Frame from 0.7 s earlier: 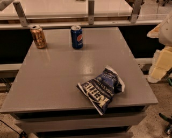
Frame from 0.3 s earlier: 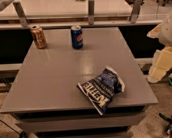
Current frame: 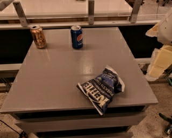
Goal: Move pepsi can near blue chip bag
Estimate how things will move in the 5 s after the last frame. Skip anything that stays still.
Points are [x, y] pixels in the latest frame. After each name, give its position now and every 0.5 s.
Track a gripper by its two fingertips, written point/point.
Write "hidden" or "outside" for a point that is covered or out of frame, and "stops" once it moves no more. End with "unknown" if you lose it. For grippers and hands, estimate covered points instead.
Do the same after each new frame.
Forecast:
blue Pepsi can: [77, 37] [77, 37] [77, 37] [77, 37] [77, 37] [77, 37] [77, 37] [77, 37] [77, 37] [77, 38] [83, 36]
cream robot gripper: [149, 79]/[146, 34] [127, 70]/[125, 30] [105, 61]/[105, 27] [103, 60]/[104, 26] [96, 53]/[99, 19] [85, 43]/[93, 13] [77, 39]/[87, 13] [71, 37]/[82, 18] [70, 36]/[77, 24] [72, 35]/[75, 27] [78, 34]/[81, 25]

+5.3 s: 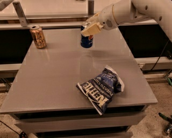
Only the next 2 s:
blue Pepsi can: [87, 35] [89, 46] [91, 54] [94, 59] [97, 63]
cream robot gripper: [82, 33]/[86, 22] [84, 45]/[88, 32] [86, 53]/[89, 40] [90, 59]/[91, 45] [94, 64]/[95, 49]

